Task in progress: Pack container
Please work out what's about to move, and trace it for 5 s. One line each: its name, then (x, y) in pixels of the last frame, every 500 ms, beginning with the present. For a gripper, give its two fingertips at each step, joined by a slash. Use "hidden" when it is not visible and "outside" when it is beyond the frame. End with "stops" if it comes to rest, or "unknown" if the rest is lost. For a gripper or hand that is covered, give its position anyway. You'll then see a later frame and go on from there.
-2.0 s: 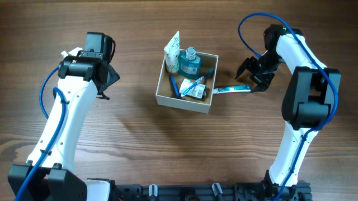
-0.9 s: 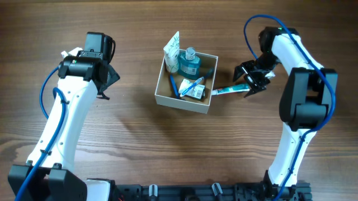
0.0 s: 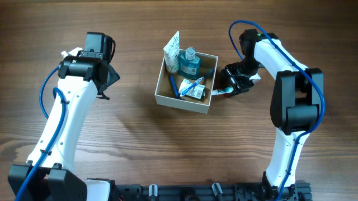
teal and red toothpaste tube: (230, 89) (230, 89) (229, 90) (235, 85) (241, 81) (233, 77) (215, 73) (205, 73) (204, 79) (204, 84) (204, 84)
robot's right gripper: (222, 85)/(230, 97) (230, 85)/(235, 94) (230, 86)/(234, 93) (230, 88)/(232, 92) (236, 87)/(236, 88) (254, 49)/(254, 51) (218, 55)/(220, 56) (206, 63)/(211, 66) (206, 60)/(218, 67) (256, 44)/(277, 63) (306, 37)/(328, 57)

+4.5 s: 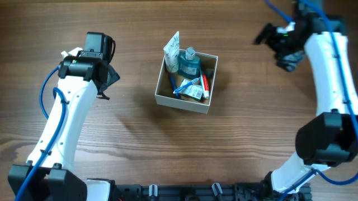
robot's left gripper: (78, 95)/(103, 78) (78, 95)/(103, 78) (78, 94)/(103, 78) (78, 95)/(103, 78) (76, 104)/(103, 88) (66, 83)/(95, 64) (68, 95)/(97, 82) (71, 108)/(100, 98) (77, 105)/(110, 103) (85, 105)/(118, 109) (89, 100)/(123, 106)
robot's right gripper: (256, 44)/(277, 63) (306, 37)/(328, 57) (316, 28)/(339, 49) stops

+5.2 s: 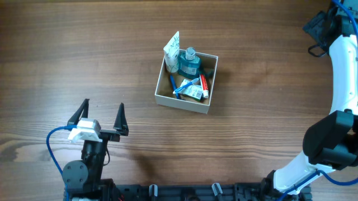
robot's left gripper: (88, 99)/(121, 103) (89, 100)/(119, 102) (94, 106)/(123, 106) stops
robot's right gripper: (316, 28)/(339, 48) (316, 28)/(339, 48) (316, 28)/(339, 48) (316, 28)/(339, 48) (316, 28)/(339, 48) (316, 28)/(339, 48) (316, 28)/(339, 48) (308, 30)/(332, 50) (343, 10)/outside (309, 44)/(346, 55) (288, 84)/(324, 87)

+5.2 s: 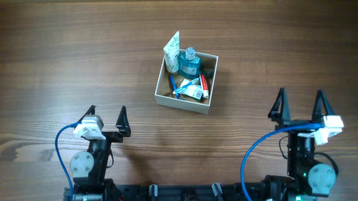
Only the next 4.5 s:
robot's right gripper: (283, 90)/(318, 90) (269, 98)/(303, 93) (263, 99)/(295, 95) (256, 102)/(285, 99) (254, 103)/(283, 101) stops

